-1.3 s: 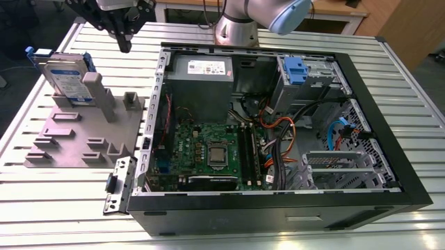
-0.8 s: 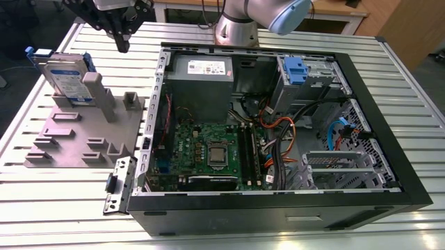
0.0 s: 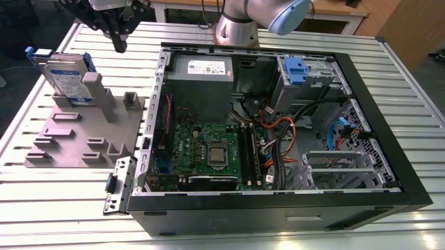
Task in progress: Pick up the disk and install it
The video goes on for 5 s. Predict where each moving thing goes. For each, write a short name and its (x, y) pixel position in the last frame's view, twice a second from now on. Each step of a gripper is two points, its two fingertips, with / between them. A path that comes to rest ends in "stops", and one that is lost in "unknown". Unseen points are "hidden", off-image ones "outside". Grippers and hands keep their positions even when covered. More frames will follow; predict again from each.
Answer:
gripper: (126, 53)/(126, 53) (126, 53)/(125, 53) (124, 53)/(124, 53) (123, 53)/(123, 53) (120, 53)/(119, 53) (117, 52)/(116, 52) (114, 51)/(114, 51) (114, 51)/(113, 51) stops

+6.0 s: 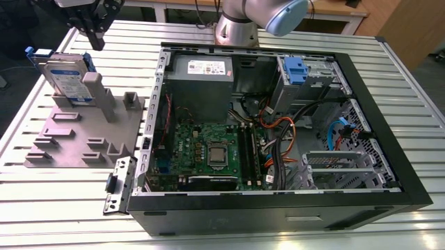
gripper: (103, 51)/(103, 51) (99, 51)/(99, 51) (99, 51)/(99, 51) (99, 51)/(98, 51) (97, 49)/(97, 49) (91, 49)/(91, 49) (87, 49)/(87, 49) (86, 49)/(86, 49) (86, 49)/(86, 49) (85, 49)/(85, 49) (82, 49)/(81, 49)

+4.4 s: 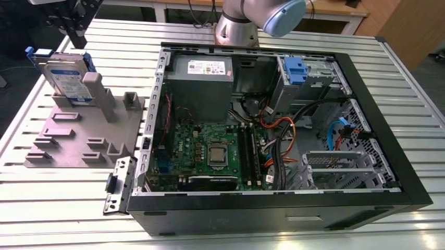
gripper: (86, 49)/(85, 49) (83, 49)/(82, 49) (80, 49)/(79, 49) (78, 49)/(78, 49) (77, 49)/(77, 49) (77, 49)/(76, 49) (76, 49)/(76, 49) (75, 49)/(75, 49) (72, 49)/(72, 49) (69, 49)/(69, 49) (68, 48)/(68, 48)

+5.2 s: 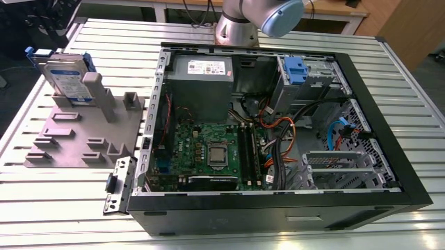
gripper: (68, 49)/(67, 49) (67, 49)/(67, 49) (66, 49)/(66, 49) (65, 49)/(65, 49) (65, 50)/(64, 49) (64, 50)/(63, 50) (61, 50)/(60, 50) (57, 50)/(57, 50) (52, 48)/(51, 48) (48, 48)/(47, 48) (44, 48)/(44, 48)

